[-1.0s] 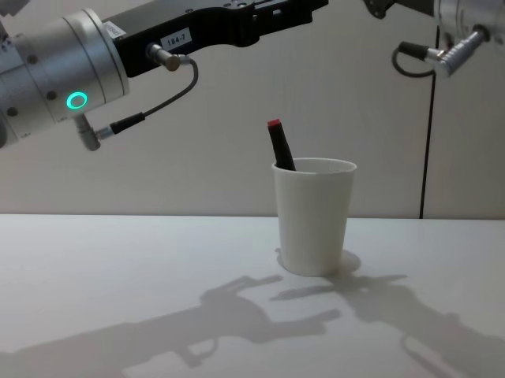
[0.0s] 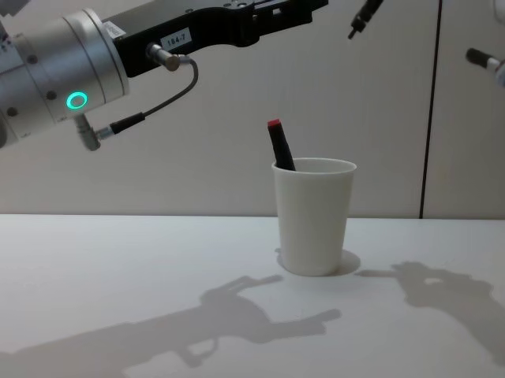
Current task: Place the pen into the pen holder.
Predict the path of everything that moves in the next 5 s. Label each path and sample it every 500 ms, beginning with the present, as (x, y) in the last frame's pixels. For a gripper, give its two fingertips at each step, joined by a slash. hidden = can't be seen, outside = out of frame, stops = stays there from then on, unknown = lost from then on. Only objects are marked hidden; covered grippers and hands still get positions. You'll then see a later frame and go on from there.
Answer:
black pen with silver tip: (372, 3) (372, 14) (335, 54) (320, 78) (316, 96) (319, 125) (318, 183) (320, 195) stops
left gripper: (261, 0)/(324, 0) (261, 0)/(324, 0) (261, 0)/(324, 0) (261, 0)/(324, 0) (261, 0)/(324, 0) (261, 0)/(324, 0) (261, 0)/(324, 0) (261, 0)/(324, 0) (261, 0)/(324, 0) (260, 0)/(323, 0) (250, 10)/(313, 20)
right gripper: outside outside (322, 35)/(341, 37) (305, 69)/(324, 71) (301, 89)/(320, 90) (304, 105)/(325, 105) (300, 112)/(332, 110) (290, 107)/(348, 103) (311, 73)/(379, 68) (329, 49)/(405, 45) (352, 65)/(428, 60)

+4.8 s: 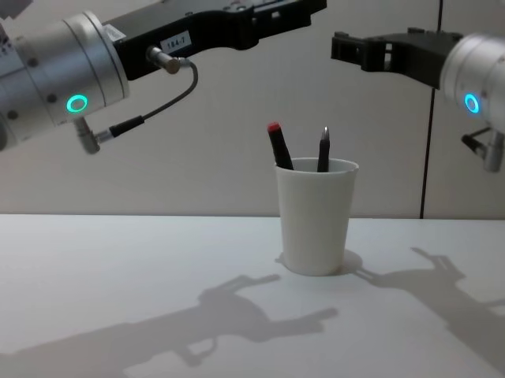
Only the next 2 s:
left gripper: (259, 0)/(321, 1) (235, 32)/(299, 53) (205, 92)/(271, 114) (173, 135)/(241, 160) (155, 154)/(225, 180)
right gripper: (339, 46)/(415, 41) (372, 94)/(448, 89) (408, 143)/(483, 137) (435, 175)/(503, 170) (438, 178)/(503, 172)

